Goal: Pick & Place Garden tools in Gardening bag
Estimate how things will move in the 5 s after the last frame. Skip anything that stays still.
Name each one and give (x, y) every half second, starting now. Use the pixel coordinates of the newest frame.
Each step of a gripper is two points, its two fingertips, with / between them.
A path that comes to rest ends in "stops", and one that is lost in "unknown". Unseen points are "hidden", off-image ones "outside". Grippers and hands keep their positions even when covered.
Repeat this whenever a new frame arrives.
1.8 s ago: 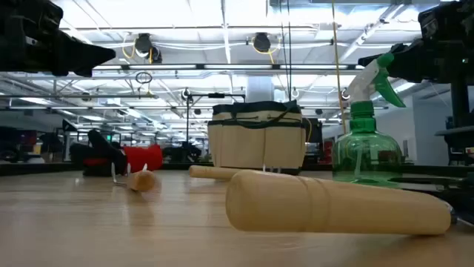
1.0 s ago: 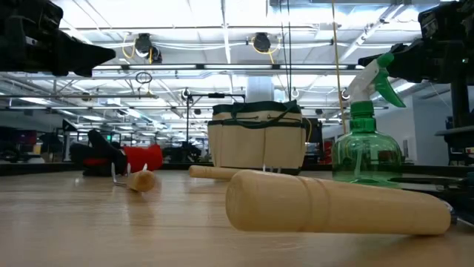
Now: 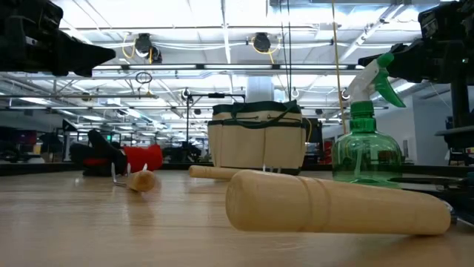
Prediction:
robot's left gripper: (115, 54)/(114, 53) (115, 54)/(114, 53) (115, 54)/(114, 53) (115, 54)/(114, 54) (115, 54)/(114, 53) (116, 54)/(115, 53) (118, 47)/(117, 46) (122, 35)/(120, 29) (149, 18)/(149, 8) (164, 25)/(165, 18) (168, 30)/(169, 23)
robot's right gripper: (366, 64)/(361, 64) (366, 64)/(361, 64) (366, 64)/(361, 63) (366, 64)/(361, 63) (366, 64)/(361, 64) (366, 63)/(361, 64) (361, 62)/(359, 68) (354, 21)/(348, 37) (324, 14)/(320, 30) (376, 44)/(359, 49) (376, 85)/(354, 80)

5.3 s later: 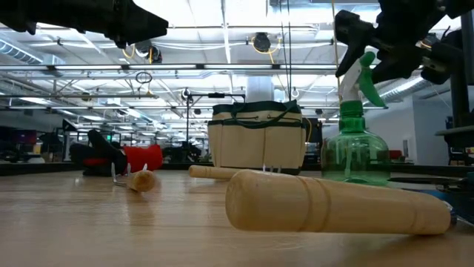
green spray bottle: (356, 126) (342, 125) (352, 124) (363, 123) (367, 123) (369, 120) (351, 114) (333, 107) (317, 104) (308, 114) (300, 124)
beige and green gardening bag: (257, 138) (257, 138) (257, 138) (257, 138) (257, 138) (257, 138) (257, 138) (257, 138) (259, 138) (267, 138) (276, 138)
robot's left gripper: (168, 30)/(169, 24) (168, 30)/(169, 25) (168, 33)/(169, 28) (167, 41)/(168, 38) (167, 41)/(168, 38) (167, 41)/(168, 38) (167, 41)/(167, 38) (167, 42)/(167, 39) stops
robot's right gripper: (356, 83)/(338, 73) (352, 101)/(334, 91) (357, 95)/(339, 86) (367, 91)/(357, 87) (373, 85)/(358, 84) (378, 62)/(360, 66) (383, 62)/(351, 74) (376, 62)/(366, 66) (309, 34)/(307, 35) (284, 29)/(285, 30) (296, 79)/(297, 79)

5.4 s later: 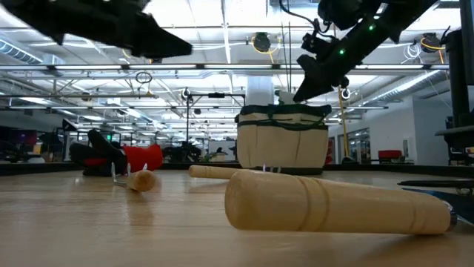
green spray bottle: (293, 131) (294, 132) (295, 132) (295, 132) (298, 128) (296, 124) (293, 123) (293, 119) (299, 124) (305, 128) (308, 128)
beige and green gardening bag: (283, 139) (285, 139) (286, 139) (284, 138) (283, 136) (274, 136) (272, 135) (278, 136) (294, 137) (305, 137) (309, 137)
robot's left gripper: (195, 51)/(195, 48) (258, 73)/(258, 76) (259, 108)/(259, 109) (252, 114)/(252, 114) (244, 119)/(244, 119) (234, 105)/(234, 105) (235, 104)/(234, 104) (235, 104)/(235, 104) (242, 100)/(241, 100) (241, 101)/(240, 101) (259, 87)/(258, 88)
robot's right gripper: (296, 99)/(298, 99) (297, 103)/(299, 103) (298, 104)/(299, 104) (298, 103)/(300, 103) (313, 97)/(315, 97) (313, 102)/(314, 102) (307, 103)/(307, 103) (304, 77)/(303, 77) (312, 89)/(311, 89) (316, 102)/(315, 103) (322, 97)/(321, 98)

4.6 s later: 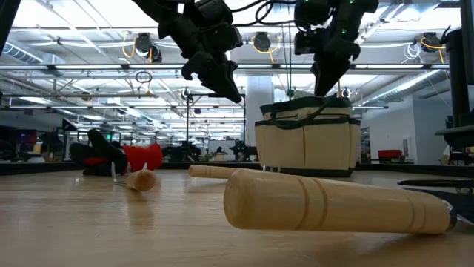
green spray bottle: (307, 128) (308, 128) (308, 128) (309, 129) (309, 129) (309, 128) (310, 125) (312, 121) (312, 121) (306, 118) (302, 123)
beige and green gardening bag: (307, 137) (309, 137) (309, 137) (310, 137) (311, 137) (308, 137) (301, 137) (295, 137) (288, 136) (287, 137) (278, 137)
robot's left gripper: (241, 101)/(239, 101) (264, 81)/(263, 82) (277, 95)/(271, 102) (275, 98)/(271, 105) (269, 110)/(267, 112) (253, 108)/(253, 108) (242, 109)/(242, 109) (244, 108)/(243, 108) (242, 109)/(241, 110) (241, 110)/(241, 110) (232, 110)/(231, 110)
robot's right gripper: (318, 100)/(318, 100) (322, 97)/(321, 98) (322, 97)/(321, 98) (324, 100)/(323, 100) (324, 101)/(324, 101) (320, 97)/(319, 98) (331, 90)/(330, 92) (332, 91)/(330, 92) (330, 93)/(326, 93) (319, 94)/(315, 93) (316, 102)/(311, 100)

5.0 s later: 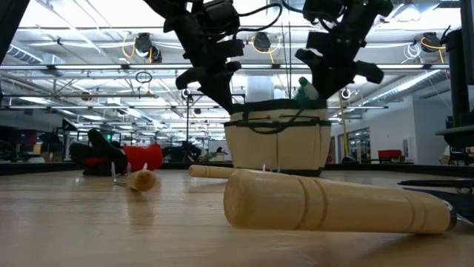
green spray bottle: (302, 123) (288, 122) (274, 126) (267, 128) (267, 128) (267, 128) (267, 128) (266, 129) (261, 129) (251, 129) (241, 128)
beige and green gardening bag: (278, 137) (276, 137) (272, 138) (267, 139) (267, 139) (267, 139) (267, 139) (268, 138) (263, 139) (257, 138) (251, 137)
robot's left gripper: (232, 110)/(231, 110) (234, 109)/(234, 109) (243, 103)/(241, 105) (239, 89)/(235, 92) (258, 52)/(262, 48) (267, 82)/(273, 79) (259, 95)/(265, 92) (257, 97)/(259, 97) (252, 99)/(254, 99) (242, 96)/(244, 96) (223, 80)/(224, 79)
robot's right gripper: (316, 102)/(311, 100) (296, 91)/(293, 89) (279, 104)/(276, 102) (277, 105)/(273, 100) (284, 91)/(281, 88) (299, 83)/(296, 82) stops

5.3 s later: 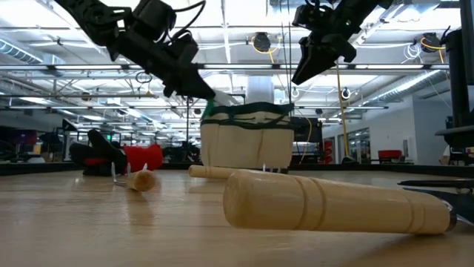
green spray bottle: (236, 128) (233, 130) (233, 130) (233, 130) (233, 130) (233, 130) (233, 130) (233, 130) (231, 130) (223, 131) (215, 131)
beige and green gardening bag: (247, 136) (244, 138) (244, 138) (244, 138) (244, 138) (244, 138) (244, 138) (244, 138) (243, 138) (238, 138) (231, 138)
red and black gloves: (116, 156) (116, 156) (116, 156) (116, 156) (116, 156) (121, 156) (143, 104) (190, 64) (245, 71) (246, 101) (239, 105)
robot's left gripper: (214, 97)/(215, 96) (212, 102)/(214, 101) (206, 99)/(210, 97) (170, 90)/(173, 85) (134, 146)/(142, 147) (138, 161)/(142, 163) (153, 126)/(153, 126) (199, 37)/(200, 37) (266, 66)/(266, 66) (251, 101)/(252, 101) (246, 105)/(246, 105)
robot's right gripper: (296, 82)/(295, 80) (293, 79)/(292, 78) (289, 72)/(287, 72) (283, 65)/(272, 67) (294, 69)/(280, 73) (293, 69)/(279, 73) (294, 70)/(280, 73) (291, 77)/(279, 78) (295, 82)/(283, 83) (297, 84)/(284, 85) (291, 91)/(281, 87)

